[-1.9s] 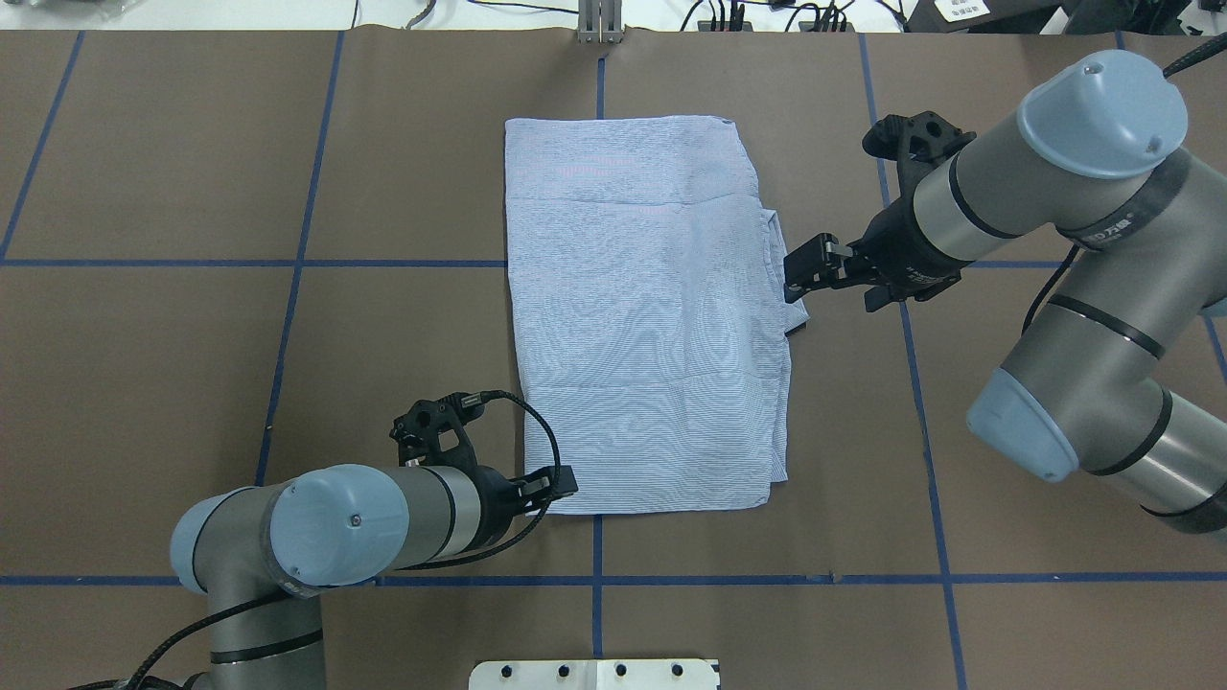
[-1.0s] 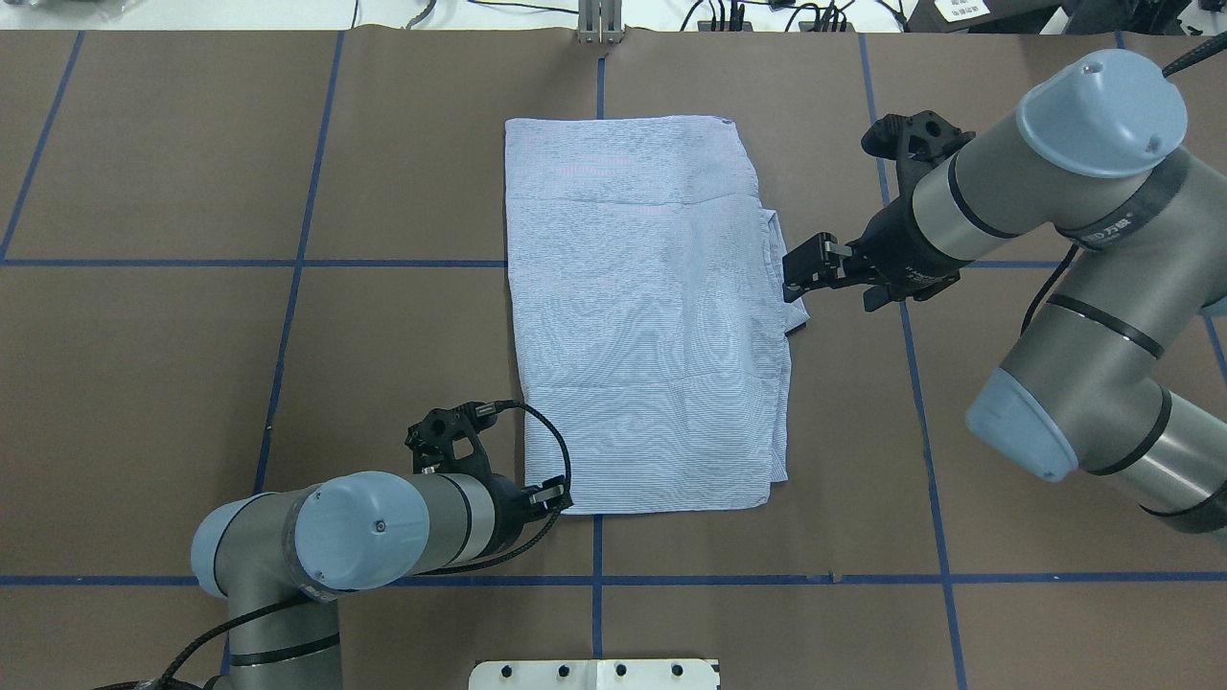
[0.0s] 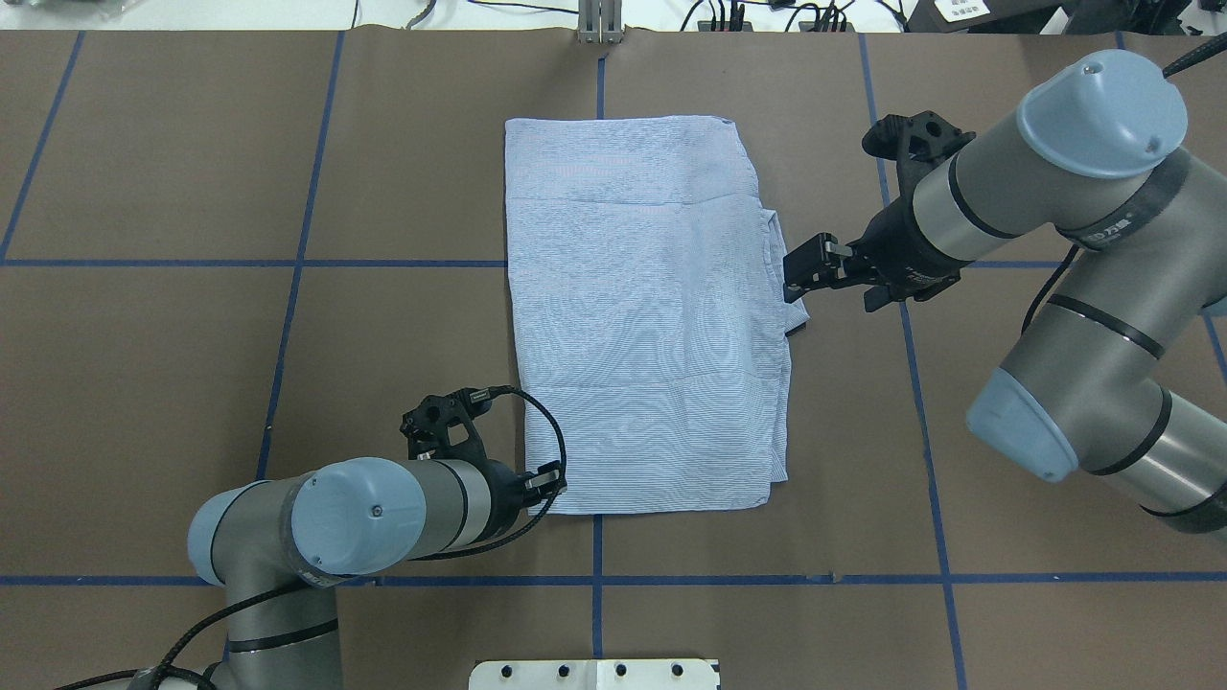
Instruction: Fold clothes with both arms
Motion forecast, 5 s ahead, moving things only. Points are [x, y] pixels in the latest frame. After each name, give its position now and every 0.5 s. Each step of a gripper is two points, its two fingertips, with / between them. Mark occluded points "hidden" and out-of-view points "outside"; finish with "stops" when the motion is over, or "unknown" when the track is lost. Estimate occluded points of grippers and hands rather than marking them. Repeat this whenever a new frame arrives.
robot's left gripper: [532, 494]/[555, 485] [545, 486]/[545, 486] [545, 480]/[545, 480] stops
robot's right gripper: [789, 295]/[863, 303] [785, 298]/[859, 308] [717, 349]/[791, 369] [708, 399]/[780, 424] [715, 417]/[787, 441] [716, 428]/[786, 450] [721, 434]/[792, 456] [730, 442]/[800, 463] [730, 452]/[799, 472] stops

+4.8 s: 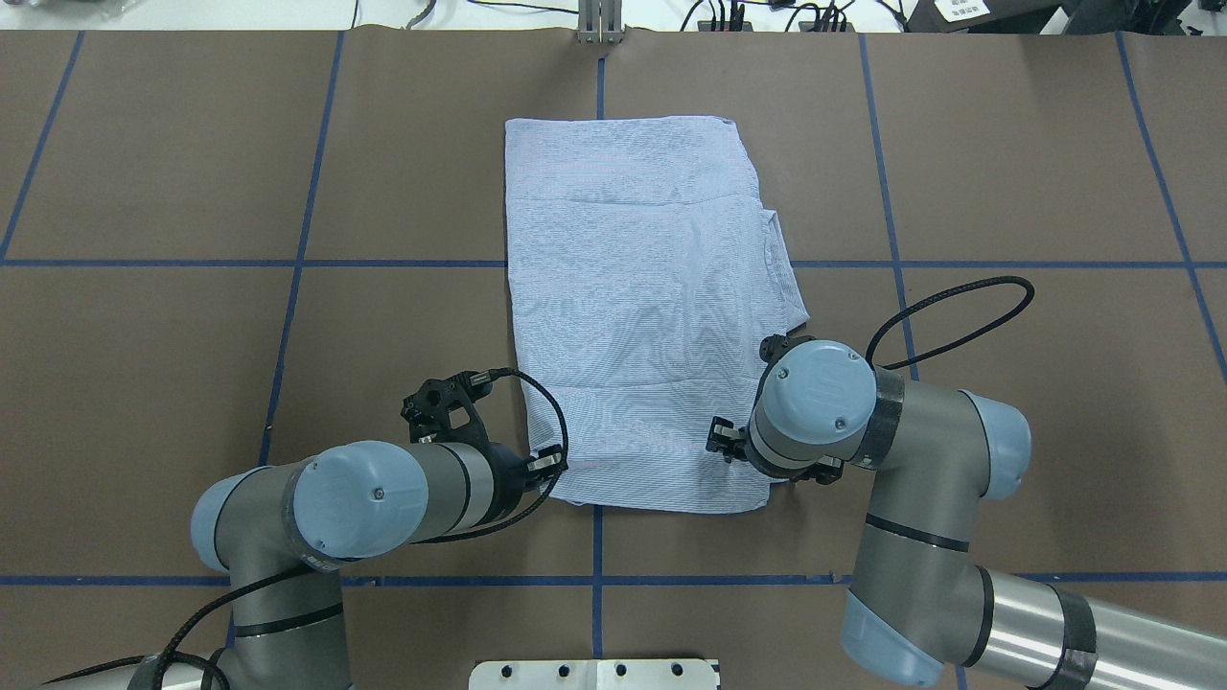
light blue striped shirt: [648, 316] [648, 316] [648, 315] [648, 314] [647, 314] [640, 340] [636, 393] [630, 452] [632, 437] [636, 411] [638, 391]
robot's left gripper: [546, 472]/[547, 472] [544, 471]/[545, 471] [544, 471]/[545, 471] [544, 472]/[544, 471] [546, 467]/[547, 467] [549, 485]/[550, 485] [520, 515]/[521, 515] [480, 572]/[481, 572] [489, 574]/[490, 573] [492, 471]/[493, 471] [507, 377]/[508, 377]
robot's right gripper: [735, 456]/[793, 473] [736, 456]/[787, 471] [742, 457]/[777, 467] [750, 455]/[763, 459] [746, 447]/[748, 447] [731, 463]/[734, 464] [735, 514]/[738, 515] [751, 561]/[754, 562] [765, 505]/[768, 506] [756, 416]/[759, 417] [730, 345]/[732, 346]

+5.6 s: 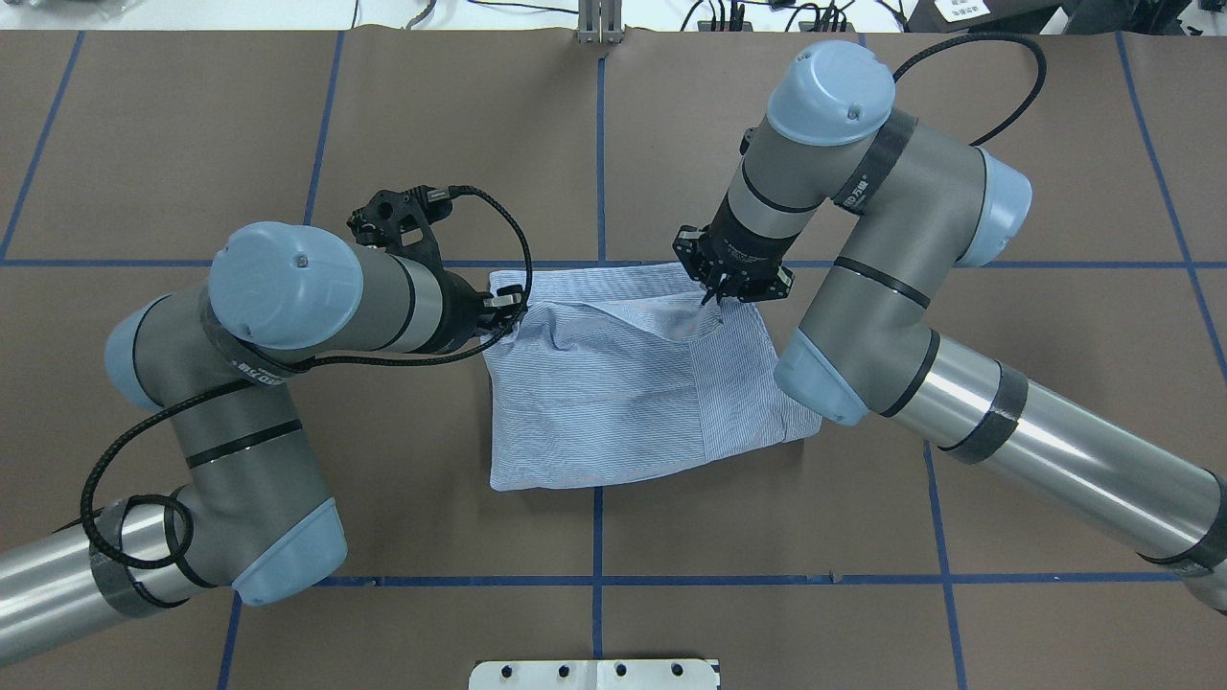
light blue striped shirt: [638, 378] [638, 371] [637, 365] [635, 361] [635, 360] [635, 360] [635, 360] [635, 357] stops
robot's left gripper: [505, 324]/[506, 324] [515, 297]/[516, 297] [517, 281]/[517, 281] [488, 256]/[513, 247] [417, 219]/[481, 196] [339, 190]/[405, 175] [289, 186]/[356, 173] [277, 194]/[344, 181] [271, 196]/[339, 183] [242, 179]/[311, 169] [103, 144]/[175, 142]
robot's right gripper: [709, 301]/[711, 302] [700, 281]/[702, 282] [698, 275]/[700, 276] [695, 241]/[736, 259] [671, 218]/[741, 247] [607, 312]/[680, 329] [564, 327]/[634, 331] [575, 282]/[641, 279] [598, 220]/[662, 212] [620, 160]/[689, 156] [775, 95]/[853, 86]

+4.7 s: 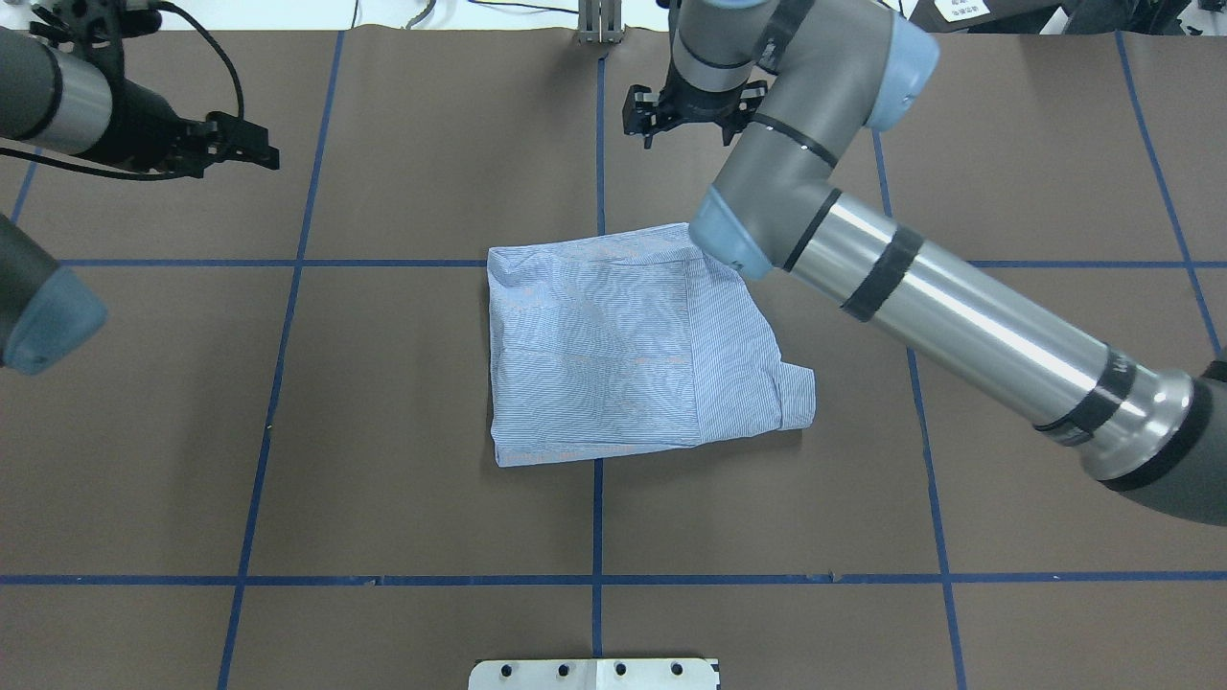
robot's left gripper: [205, 169]/[274, 162] [44, 127]/[120, 132] outside outside outside outside outside outside outside outside outside
robot's right gripper: [654, 142]/[726, 139] [858, 67]/[937, 59] [1093, 42]/[1170, 28] outside outside outside outside outside outside outside outside

